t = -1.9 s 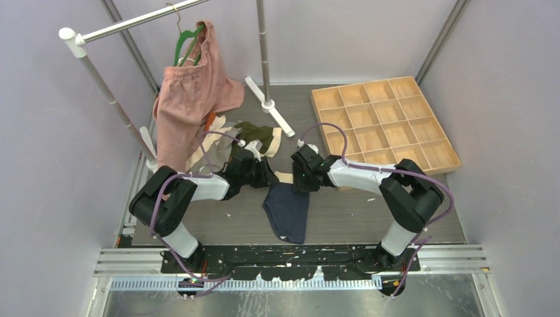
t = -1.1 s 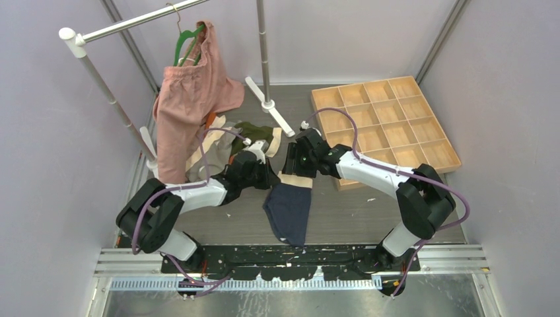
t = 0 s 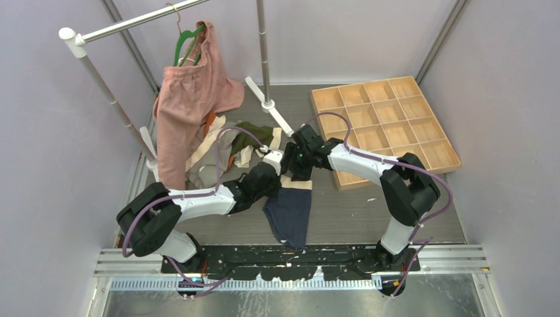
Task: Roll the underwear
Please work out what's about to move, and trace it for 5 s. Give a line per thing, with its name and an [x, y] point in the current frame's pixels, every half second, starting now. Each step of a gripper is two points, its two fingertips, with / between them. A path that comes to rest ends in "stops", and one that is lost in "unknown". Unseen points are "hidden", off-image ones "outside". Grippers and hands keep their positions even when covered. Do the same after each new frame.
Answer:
robot's right gripper: [278, 175]/[291, 180] [278, 178]/[286, 181] [281, 178]/[283, 179] [281, 179]/[283, 180] [281, 179]/[283, 180] [282, 176]/[287, 178] [298, 171]/[300, 171] [295, 179]/[295, 179] [293, 181]/[293, 181] [289, 180]/[290, 180] [295, 175]/[300, 176]

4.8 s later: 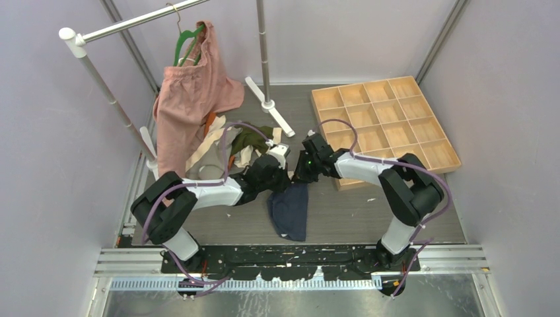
robot's left gripper: [289, 181]/[290, 182] [288, 180]/[288, 180] [288, 180]/[288, 180] [287, 180]/[288, 181] [286, 180]/[289, 181] [267, 178]/[286, 184] [262, 193]/[280, 198] [267, 198]/[269, 199] [261, 188]/[262, 188] [266, 188]/[267, 189] [275, 192]/[276, 193]
robot's right gripper: [292, 180]/[294, 181] [294, 170]/[304, 174] [287, 173]/[296, 179] [284, 173]/[290, 176] [287, 175]/[287, 176] [287, 175]/[287, 176] [287, 175]/[287, 176] [286, 172]/[287, 173] [286, 168]/[287, 168] [291, 168]/[291, 168] [299, 172]/[300, 172]

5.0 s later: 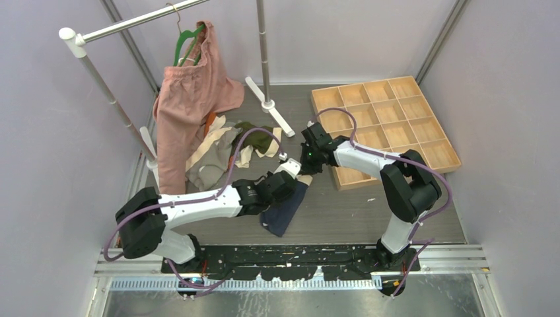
robot's left gripper: [277, 193]/[277, 194] [291, 206]/[292, 207] [293, 213]/[294, 213] [296, 214]/[297, 214] [297, 214]/[297, 214] [297, 214]/[297, 214] [297, 214]/[297, 215] [297, 214]/[297, 215] [297, 215]/[297, 215] [284, 217]/[294, 223] [270, 203]/[274, 205]
robot's right gripper: [300, 173]/[300, 173] [306, 177]/[307, 177] [306, 178]/[307, 178] [310, 179]/[311, 180] [315, 181]/[316, 181] [313, 181]/[320, 182] [315, 169]/[325, 171] [311, 176]/[311, 176] stops

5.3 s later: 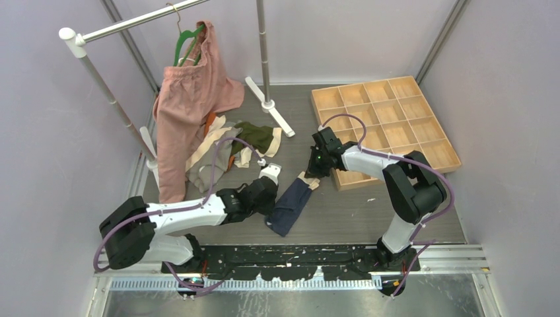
navy underwear with beige waistband: [292, 203] [292, 203] [292, 203] [292, 201] [292, 199] [289, 195] [285, 191] stops
robot's left gripper: [272, 202]/[274, 203] [280, 203]/[280, 203] [279, 210]/[279, 210] [292, 201]/[293, 201] [302, 234]/[302, 234] [293, 230]/[293, 230] [261, 210]/[261, 210] [255, 193]/[256, 193] [261, 183]/[261, 183] [256, 175]/[257, 175] [269, 177]/[269, 177]
robot's right gripper: [307, 176]/[307, 176] [306, 175]/[307, 175] [306, 175]/[307, 175] [308, 174]/[309, 174] [314, 166]/[315, 166] [315, 166]/[316, 166] [305, 161]/[305, 161] [306, 169]/[306, 169] [308, 194]/[309, 194] [308, 186]/[320, 186] [292, 204]/[307, 200]

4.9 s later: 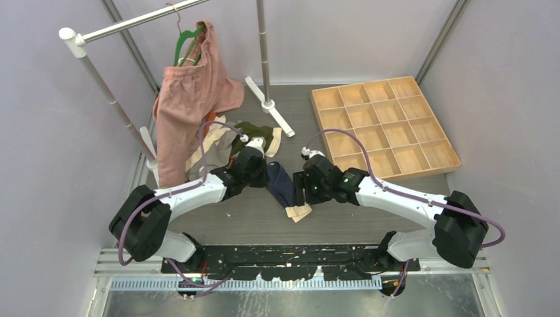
robot's left gripper: [268, 178]/[268, 178] [269, 179]/[269, 179] [269, 179]/[269, 179] [269, 178]/[270, 178] [270, 176]/[270, 176] [270, 176]/[271, 176] [271, 175]/[271, 175] [271, 175]/[271, 175] [269, 166]/[270, 166] [292, 190]/[292, 190] [287, 198]/[287, 198]
robot's right gripper: [294, 201]/[310, 198] [284, 211]/[298, 203] [285, 212]/[298, 204] [289, 210]/[293, 207] [295, 205]/[295, 205] [299, 204]/[299, 204] [292, 211]/[295, 208] [286, 213]/[295, 206] [312, 186]/[320, 184] [317, 197]/[319, 196] [310, 204]/[312, 204]

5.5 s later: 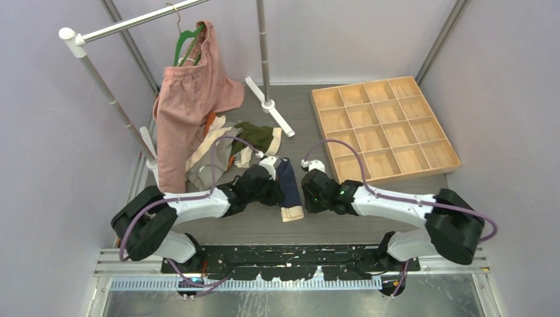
robot's left gripper: [284, 197]/[284, 197] [288, 199]/[289, 199] [287, 203]/[287, 203] [285, 205]/[286, 205] [286, 205]/[287, 205] [289, 205]/[289, 205] [289, 205]/[289, 205] [289, 205]/[289, 205] [289, 205]/[290, 205] [289, 205]/[289, 205] [284, 211]/[284, 211]
robot's right gripper: [306, 206]/[311, 204] [312, 184]/[325, 181] [313, 178]/[329, 172] [302, 194]/[313, 177] [315, 221]/[309, 200] [305, 213]/[297, 195] [305, 217]/[297, 202] [301, 216]/[296, 206] [300, 214]/[300, 212] [298, 212]/[297, 211] [293, 217]/[293, 215]

